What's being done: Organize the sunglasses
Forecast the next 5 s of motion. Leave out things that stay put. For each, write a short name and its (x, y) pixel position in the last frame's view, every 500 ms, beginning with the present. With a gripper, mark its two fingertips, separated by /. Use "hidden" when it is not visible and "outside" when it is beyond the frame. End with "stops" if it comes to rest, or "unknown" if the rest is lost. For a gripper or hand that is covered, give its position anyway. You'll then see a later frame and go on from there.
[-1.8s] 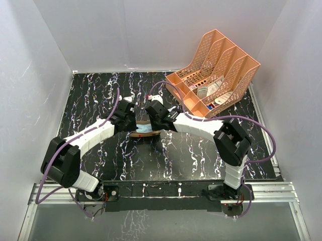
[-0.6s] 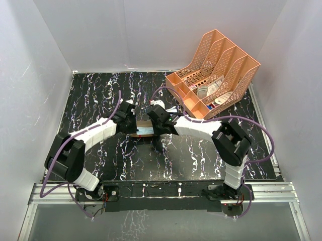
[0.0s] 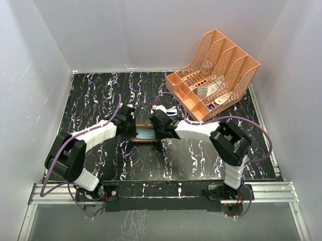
robot's left gripper: (135, 136)/(135, 136) (134, 137)/(134, 137) (134, 138)/(134, 138) (134, 140)/(135, 140) (134, 141)/(134, 141) stops

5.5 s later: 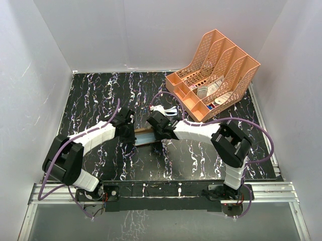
robot's left gripper: (133, 142)/(134, 142) (131, 142)/(132, 142) (131, 135)/(132, 135) (132, 123)/(133, 123) (133, 123)/(135, 123) (134, 125)/(136, 124) (135, 127)/(137, 127) (137, 130)/(139, 130) stops
robot's right gripper: (158, 136)/(161, 135) (159, 136)/(162, 135) (160, 136)/(163, 135) (161, 138)/(164, 137) (161, 138)/(164, 137) (161, 138)/(164, 137) (161, 137)/(165, 137) (161, 132)/(163, 131) (162, 134)/(163, 134) (166, 125)/(168, 125) (160, 104)/(162, 104)

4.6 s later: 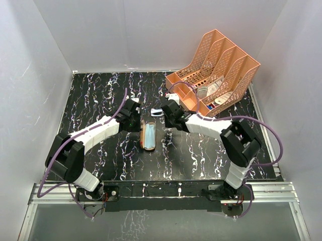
robot's right gripper: (167, 122)/(169, 122) (157, 100)/(159, 100) (152, 104)/(154, 104) (154, 110)/(156, 110) (158, 116)/(160, 116) (158, 116)/(160, 116) (156, 113)/(158, 113) (156, 113)/(158, 113) (156, 111)/(158, 111) (156, 112)/(159, 112) (159, 102)/(163, 101)

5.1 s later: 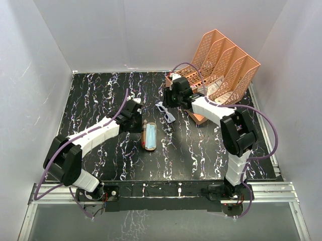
white sunglasses: (166, 112) (166, 112) (166, 112) (166, 112) (165, 112) (164, 112) (164, 112) (166, 114) (158, 121) (156, 125) (154, 129)
robot's left gripper: (140, 130)/(141, 130) (140, 130)/(142, 130) (140, 130)/(142, 130) (140, 130)/(142, 130) (140, 130)/(142, 130) (140, 131)/(141, 131) (140, 132)/(141, 131) (140, 133)/(141, 133) (139, 138)/(141, 138) stops
robot's right gripper: (163, 104)/(168, 103) (167, 106)/(172, 105) (167, 108)/(171, 108) (166, 110)/(171, 110) (166, 112)/(171, 112) (163, 113)/(166, 113) (162, 112)/(163, 112) (165, 115)/(165, 115) (158, 122)/(159, 122) (151, 128)/(152, 128) (151, 130)/(152, 130)

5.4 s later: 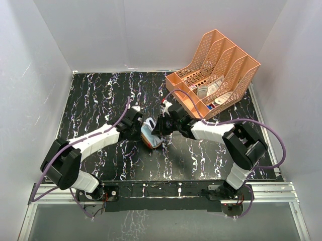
robot's right gripper: (152, 133)/(153, 133) (151, 135)/(152, 134) (149, 137)/(150, 137) (148, 137)/(149, 137) (148, 139)/(149, 139) (147, 139)/(148, 138) stops

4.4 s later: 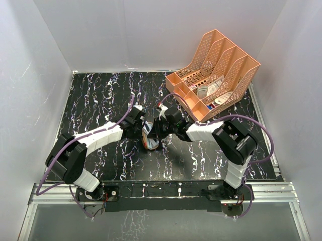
robot's left gripper: (138, 136)/(139, 136) (138, 136)/(139, 136) (138, 136)/(139, 136) (138, 136)/(139, 136) (138, 136)/(140, 136) (138, 136)/(140, 136) (138, 136)/(140, 136) (138, 136)/(139, 136) (137, 135)/(139, 135) (139, 132)/(141, 132) (141, 131)/(143, 131)
robot's right gripper: (148, 136)/(149, 136) (148, 136)/(149, 136) (148, 137)/(149, 137) (148, 137)/(149, 137) (149, 137)/(151, 137) (151, 135)/(154, 134) (156, 131)/(156, 131) (156, 134)/(157, 134) stops

